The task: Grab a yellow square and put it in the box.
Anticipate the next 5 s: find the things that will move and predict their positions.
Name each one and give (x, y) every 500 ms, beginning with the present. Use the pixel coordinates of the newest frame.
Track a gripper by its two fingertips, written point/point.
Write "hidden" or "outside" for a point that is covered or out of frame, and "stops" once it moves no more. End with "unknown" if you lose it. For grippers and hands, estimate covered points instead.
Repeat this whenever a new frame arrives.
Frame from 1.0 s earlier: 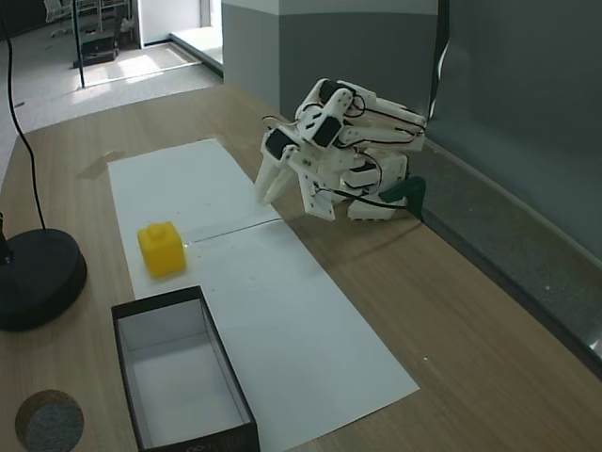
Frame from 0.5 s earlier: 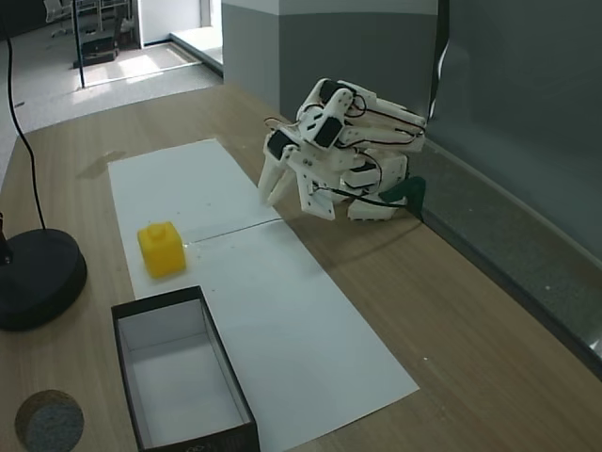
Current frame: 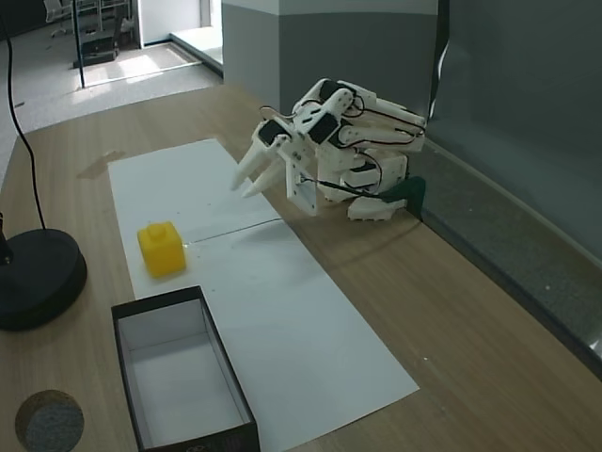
yellow block: (162, 250) (162, 250) (162, 250) (162, 249) (166, 248) (126, 139) (194, 298) (186, 309) (173, 374) (159, 363) (158, 363)
gripper: (243, 196)/(236, 191) (221, 124)/(212, 91) (183, 163)/(132, 140) (186, 233)/(133, 243) (175, 247)/(153, 251) (132, 157)/(106, 144) (204, 291)/(183, 295) (195, 308)/(173, 313) (190, 302)/(146, 311) (184, 126)/(184, 125) (268, 31)/(268, 31)

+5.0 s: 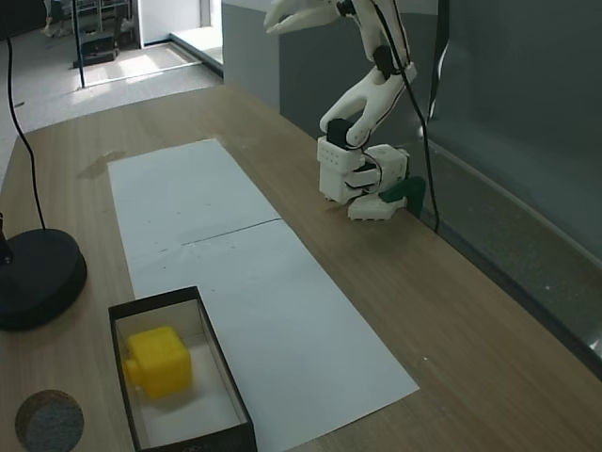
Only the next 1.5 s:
gripper: (268, 31)/(268, 31) (275, 58)/(275, 58) (213, 157)/(213, 156) (236, 201)/(236, 201)

